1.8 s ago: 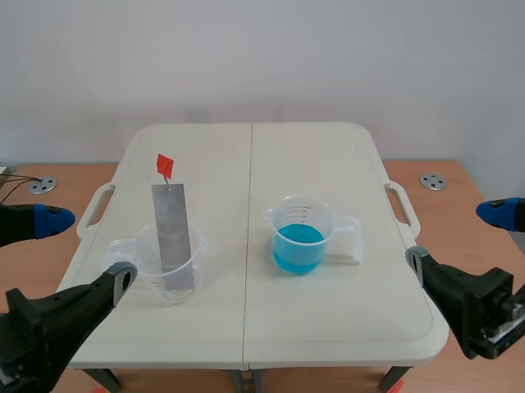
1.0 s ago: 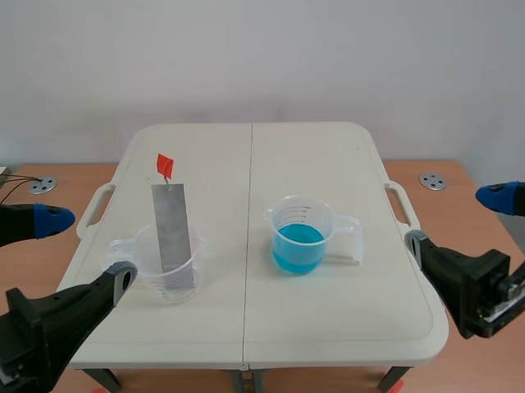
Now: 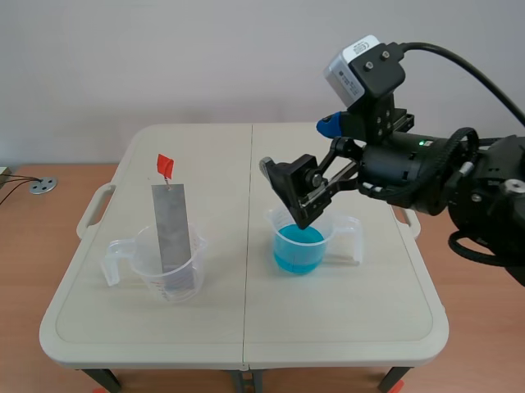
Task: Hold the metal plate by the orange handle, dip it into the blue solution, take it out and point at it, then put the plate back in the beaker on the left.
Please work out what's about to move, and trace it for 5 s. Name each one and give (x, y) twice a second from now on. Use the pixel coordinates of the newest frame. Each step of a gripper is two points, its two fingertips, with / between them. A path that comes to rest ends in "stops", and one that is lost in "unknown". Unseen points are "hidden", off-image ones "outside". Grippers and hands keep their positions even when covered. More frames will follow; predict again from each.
metal plate with orange handle: (173, 233) (173, 233) (173, 233) (173, 233) (173, 233) (173, 233) (174, 229) (166, 224) (157, 216) (148, 207) (157, 169)
robot's right gripper: (270, 164)/(322, 130) (212, 177)/(258, 144) (166, 180)/(209, 144) (147, 178)/(187, 143) (148, 172)/(180, 144) (159, 166)/(174, 152) (166, 161)/(168, 160) (139, 171)/(140, 170) (137, 178)/(138, 177) (121, 151)/(122, 149) (129, 96)/(131, 94)

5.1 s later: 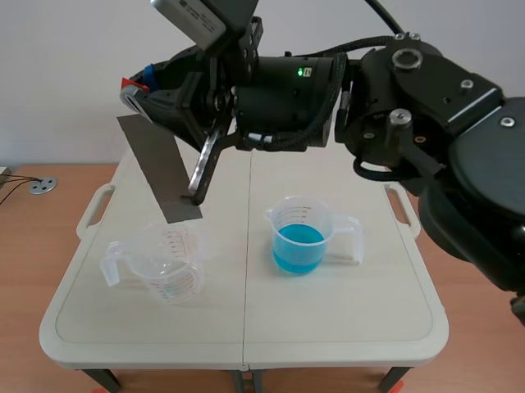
metal plate with orange handle: (159, 160) (204, 120) (282, 106) (301, 110) (315, 115) (330, 120) stops
robot's left gripper: outside outside outside (44, 147)/(44, 147) (152, 121)/(152, 121) (204, 153)/(204, 153) (260, 157)/(260, 157) (291, 149)/(291, 149) (300, 173)/(300, 173) (292, 162)/(292, 162) (207, 160)/(207, 160)
robot's right gripper: (132, 94)/(133, 92) (182, 35)/(183, 33) (285, 12)/(286, 10) (327, 8)/(328, 6) (345, 37)/(346, 35) (343, 42)/(344, 40) stops

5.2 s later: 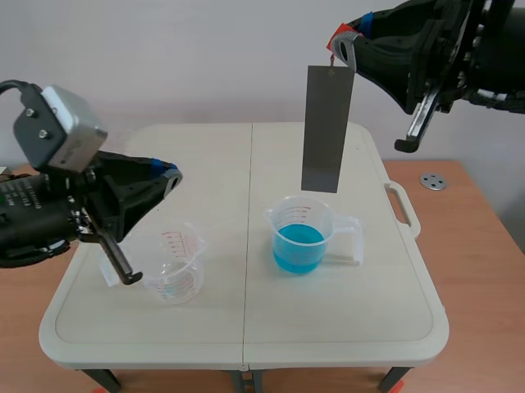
metal plate with orange handle: (326, 121) (323, 124) (314, 141) (300, 173) (301, 196) (298, 209) stops
robot's left gripper: (167, 161)/(167, 161) (24, 178)/(24, 178) outside outside outside outside stops
robot's right gripper: (340, 42)/(342, 40) (334, 44)/(335, 42) (326, 73)/(327, 71) (310, 114)/(311, 112) (302, 145)/(303, 143) (300, 159)/(301, 158) (300, 165)/(301, 164) (300, 170)/(301, 169) stops

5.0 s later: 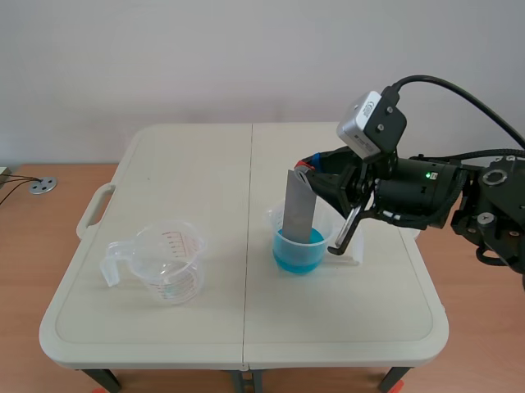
metal plate with orange handle: (299, 213) (299, 213) (298, 213) (297, 208) (298, 180) (304, 150) (309, 127) (304, 116) (304, 109) stops
robot's left gripper: outside outside outside outside outside outside (38, 182)/(38, 182) (133, 138)/(133, 138) (191, 152)/(191, 152) (223, 154)/(223, 154) (224, 153)/(224, 153)
robot's right gripper: (300, 170)/(301, 169) (300, 170)/(301, 169) (300, 170)/(301, 169) (304, 165)/(304, 164) (304, 126)/(305, 125) (313, 97)/(314, 95) (322, 60)/(323, 58) (325, 39)/(326, 36) (322, 28)/(324, 26) stops

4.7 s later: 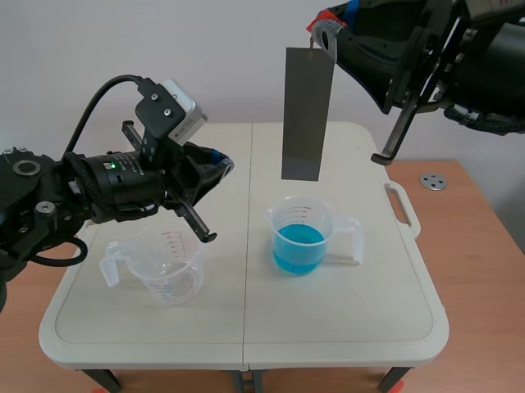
metal plate with orange handle: (306, 106) (307, 107) (305, 107) (304, 107) (304, 106) (304, 104) (274, 105) (220, 107) (160, 118) (129, 139) (138, 172)
robot's left gripper: (224, 154)/(224, 154) (230, 161)/(230, 161) (232, 164)/(232, 164) (180, 154)/(180, 154) (61, 157)/(61, 157) outside outside outside outside stops
robot's right gripper: (323, 27)/(324, 24) (323, 27)/(324, 24) (323, 27)/(324, 24) (323, 25)/(324, 23) (323, 25)/(324, 23) (323, 25)/(324, 23) (290, 19)/(292, 17) (207, 20)/(208, 17) (121, 29)/(122, 26) (89, 59)/(90, 56) (100, 105)/(101, 103)

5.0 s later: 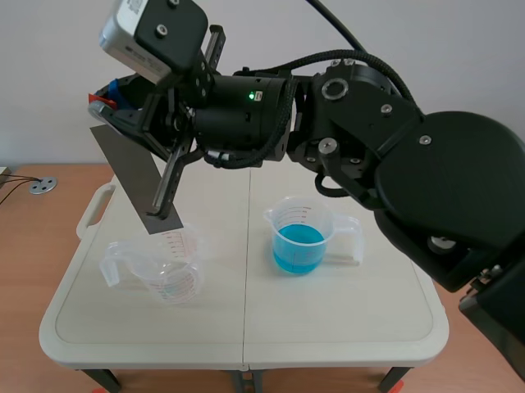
metal plate with orange handle: (138, 172) (128, 199) (138, 169) (141, 155) (137, 170) (139, 200) (149, 238) (162, 248) (176, 238) (180, 237) (180, 237)
robot's right gripper: (100, 105)/(101, 103) (115, 134)/(117, 132) (105, 130)/(106, 128) (110, 91)/(112, 89) (110, 108)/(111, 106) (115, 135)/(116, 133) (124, 187)/(125, 185) (146, 207)/(147, 205) (153, 214)/(171, 183) (154, 176)/(194, 130) (188, 152)/(232, 106)

